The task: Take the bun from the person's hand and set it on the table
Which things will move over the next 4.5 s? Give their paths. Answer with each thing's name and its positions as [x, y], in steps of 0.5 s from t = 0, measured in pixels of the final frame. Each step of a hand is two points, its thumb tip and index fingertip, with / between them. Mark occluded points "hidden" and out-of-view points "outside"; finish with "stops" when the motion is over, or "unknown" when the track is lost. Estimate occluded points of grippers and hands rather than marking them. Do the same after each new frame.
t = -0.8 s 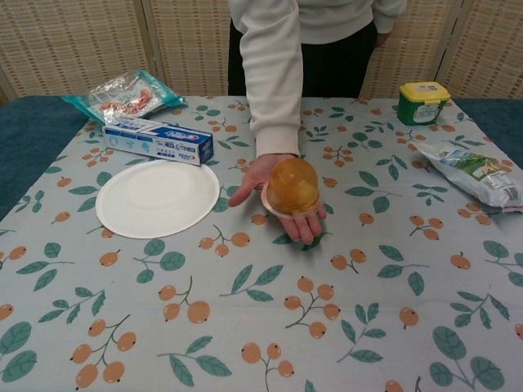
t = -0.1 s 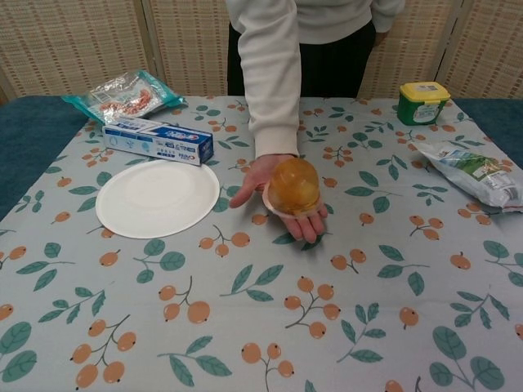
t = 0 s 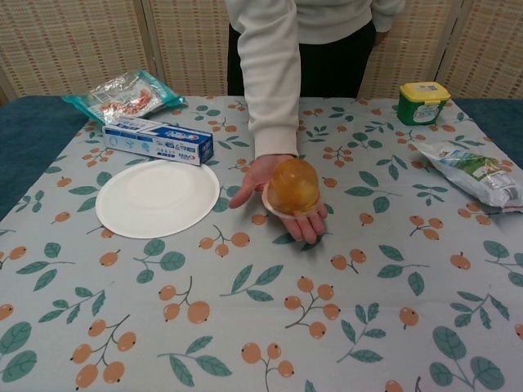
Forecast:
orange dome-shaped jelly cup: [293, 189] [296, 192] [299, 191] [296, 189] [296, 191] [317, 164] [362, 156] [386, 163] [377, 176] [377, 176]
robot hand: outside [442, 160]/[373, 82] [349, 181]/[289, 116] [309, 207]/[255, 154] [297, 210]/[267, 182] [311, 180]/[291, 158] [354, 170]/[338, 150] [382, 172]/[360, 147] [408, 158]/[375, 117] [452, 131]/[416, 80]

